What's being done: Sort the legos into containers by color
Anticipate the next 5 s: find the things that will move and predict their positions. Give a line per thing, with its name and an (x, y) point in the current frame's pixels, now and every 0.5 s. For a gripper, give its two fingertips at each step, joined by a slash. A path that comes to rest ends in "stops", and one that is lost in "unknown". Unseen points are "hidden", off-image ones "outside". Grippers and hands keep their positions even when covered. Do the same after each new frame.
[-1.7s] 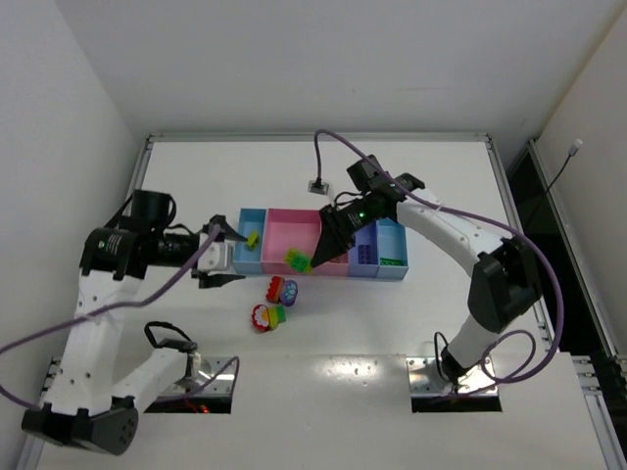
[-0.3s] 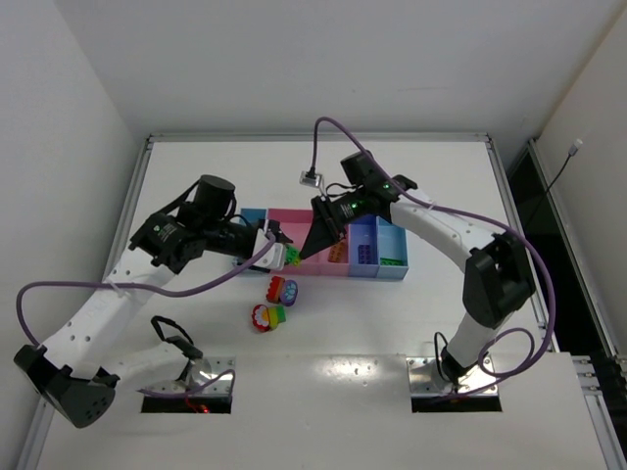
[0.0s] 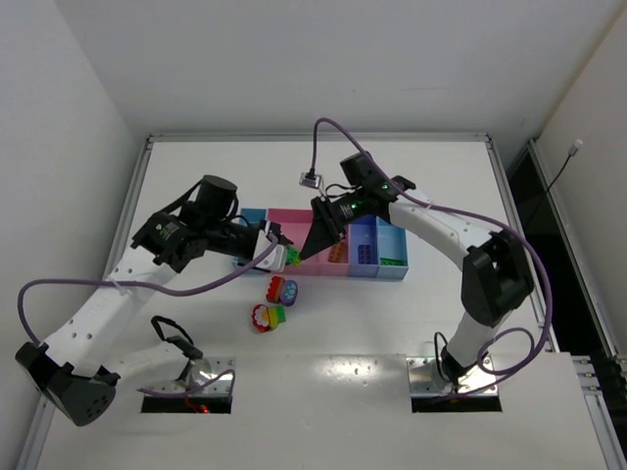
green square lego brick: (291, 255) (292, 256) (291, 260) (293, 265) (290, 252) (276, 210) (266, 186) (265, 185) (267, 184) (304, 181) (365, 218)
long lime lego brick: (292, 258) (293, 260) (292, 264) (293, 269) (285, 266) (261, 248) (249, 240) (252, 247) (254, 253) stops
robot's left gripper: (293, 246)/(289, 263) (294, 247)/(292, 264) (295, 249)/(293, 265) (298, 255)/(295, 273) (299, 248)/(297, 266) (280, 193)/(287, 210) (259, 175)/(270, 190) (259, 175)/(270, 190) (261, 175)/(272, 190) (293, 178)/(303, 191) (370, 213)/(376, 221)
robot's right gripper: (301, 257)/(301, 256) (301, 258)/(301, 259) (302, 260)/(301, 260) (304, 272)/(304, 271) (310, 274)/(311, 272) (272, 241)/(275, 238) (256, 235)/(261, 232) (259, 237)/(268, 231) (273, 225)/(287, 217) (413, 152)/(432, 153) (472, 165)/(497, 169)

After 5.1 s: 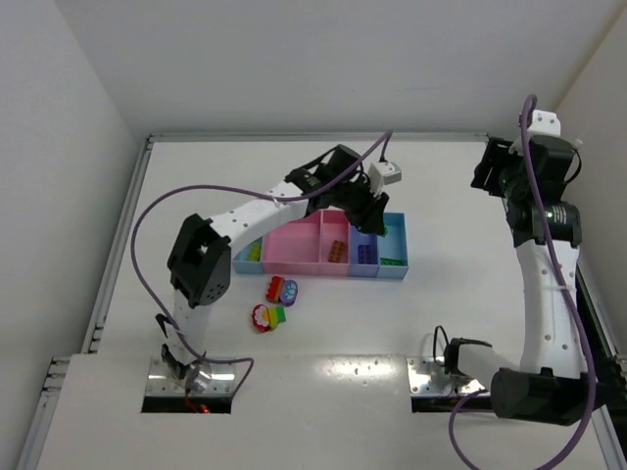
green square lego brick: (382, 230) (388, 242) (388, 250) (389, 246) (390, 240) hidden (390, 240) stops
robot's left gripper: (379, 223)/(384, 232) (389, 235)/(394, 243) (390, 234)/(396, 245) (387, 217)/(397, 233) (256, 111)/(287, 118) (184, 144)/(218, 141) (175, 172)/(210, 174) (165, 180)/(200, 183) (166, 184)/(199, 187) stops
robot's right gripper: (477, 169)/(503, 174) (479, 185)/(504, 190) (475, 187)/(500, 193) (467, 190)/(492, 193) (415, 239)/(430, 223) (337, 304)/(329, 282) (293, 311)/(289, 293) (275, 315)/(270, 297) (282, 325)/(275, 305) stops

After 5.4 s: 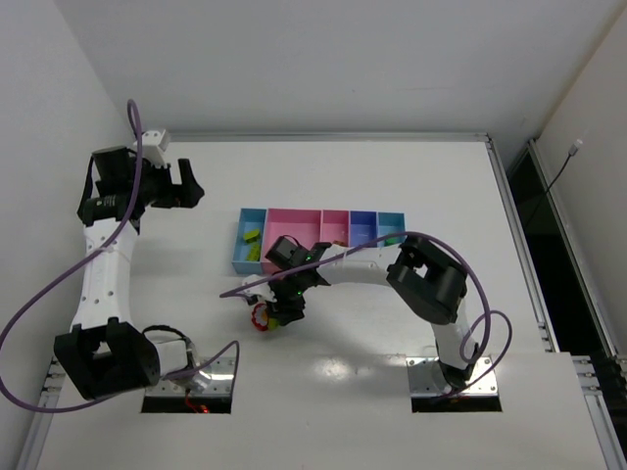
red rounded lego with white flower: (261, 317) (262, 316) (281, 307) (284, 281) (282, 265) (271, 264) (262, 265) (258, 264) (254, 264) (249, 261) (245, 236)
lime curved lego brick: (272, 318) (273, 317) (293, 309) hidden hidden hidden hidden hidden (265, 268) (261, 265) (256, 239)
robot's left gripper: (169, 188)/(202, 191) (174, 202)/(205, 211) (200, 238)/(217, 254) (262, 260)/(267, 276) (257, 256)/(261, 265) (262, 261)/(263, 267) (262, 260)/(263, 266) (266, 264)/(266, 267) (261, 266)/(261, 268) (257, 264)/(257, 266) (246, 231)/(251, 235)
robot's right gripper: (282, 324)/(277, 309) (283, 319)/(280, 309) (304, 310)/(301, 299) (301, 279)/(300, 267) (301, 278)/(301, 266) (288, 276)/(289, 263) (280, 275)/(281, 263) (276, 273)/(277, 260) (288, 279)/(289, 266) (314, 271)/(318, 259) (375, 224)/(386, 220)

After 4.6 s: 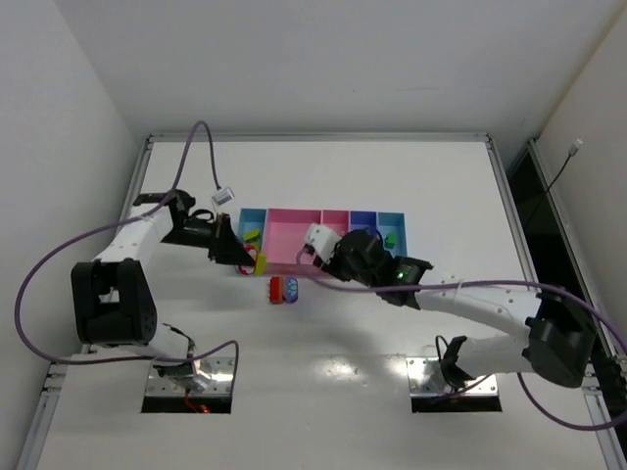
red rounded lego with white flower: (248, 260) (244, 229) (245, 224) (246, 222) (256, 226) (268, 232) (271, 229) (274, 227) (274, 227) (271, 224) (263, 219)
lime curved lego brick: (260, 264) (255, 232) (256, 227) (257, 225) (268, 229) (279, 234) (283, 232) (286, 230) (286, 230) (289, 233) (298, 242)
small green lego brick: hidden hidden (391, 238) (391, 239) (390, 251) (389, 262) stops
robot's left gripper: (254, 259)/(255, 262) (247, 225)/(251, 229) (248, 222)/(253, 225) (250, 220)/(255, 223) (254, 221)/(258, 225) (275, 231)/(275, 234) (279, 225)/(278, 227) (282, 227)/(282, 228) (283, 227)/(282, 228) (283, 226)/(281, 228) (268, 218)/(268, 219)
robot's right gripper: (326, 259)/(332, 248) (376, 227)/(387, 223) (385, 234)/(395, 232) (387, 234)/(398, 232) (362, 235)/(379, 227) (318, 233)/(319, 228) (300, 233)/(297, 227) (292, 226)/(290, 222) (284, 227)/(283, 224) (283, 227)/(282, 225) (290, 238)/(290, 236)

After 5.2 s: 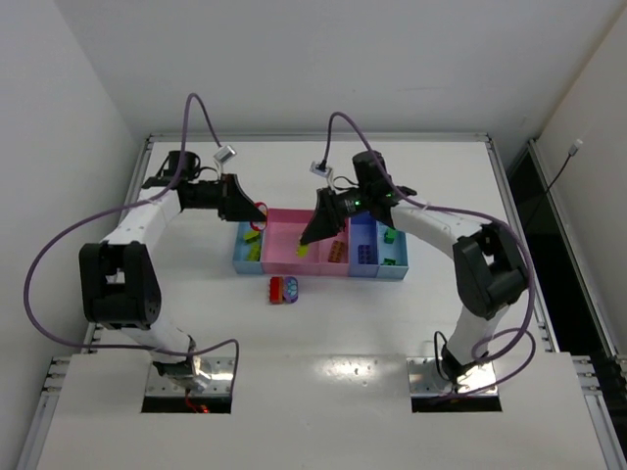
red rounded lego with white flower: (259, 216) (282, 226) (298, 239) (308, 247) stops
lime curved lego brick: (303, 247) (338, 221) (347, 219) (330, 228) (286, 240) (258, 239) (255, 232) (252, 225) (252, 225) hidden (252, 225)
robot's left gripper: (267, 216)/(267, 218) (285, 223)/(292, 227) (294, 227)/(306, 231) (277, 187)/(294, 192) (172, 173)/(201, 163) (177, 193)/(204, 185) (183, 201)/(208, 195) (209, 236)/(226, 251) (257, 263)/(257, 290) (293, 269)/(287, 301) (294, 282)/(287, 314)
robot's right gripper: (301, 241)/(301, 238) (337, 214)/(344, 209) (350, 211)/(357, 207) (344, 217)/(351, 211) (268, 233)/(271, 224) (252, 238)/(255, 230) (244, 243)/(252, 223) (278, 216)/(293, 194) (341, 215)/(362, 199) (370, 209)/(394, 197) (378, 212)/(403, 201)

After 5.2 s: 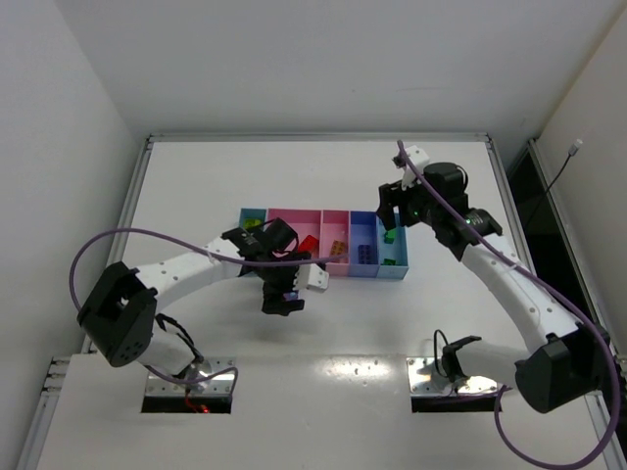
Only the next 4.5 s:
red and purple lego stack: (283, 290) (283, 290) (283, 290) (283, 290) (283, 290) (297, 284) (297, 241) (273, 210) (260, 200) (253, 198)
robot's left gripper: (293, 282)/(287, 314) (296, 271)/(295, 304) (298, 273)/(297, 305) (295, 272)/(295, 304) (295, 278)/(294, 300) (307, 267)/(312, 288) (293, 219)/(308, 227) (256, 188)/(278, 185) (241, 191)/(261, 181) (237, 188)/(255, 176)
robot's right gripper: (378, 212)/(403, 201) (381, 217)/(406, 208) (383, 220)/(407, 211) (383, 221)/(408, 212) (383, 222)/(407, 213) (378, 230)/(401, 221) (374, 231)/(396, 222) (326, 233)/(346, 218) (279, 208)/(300, 199) (257, 206)/(277, 199)

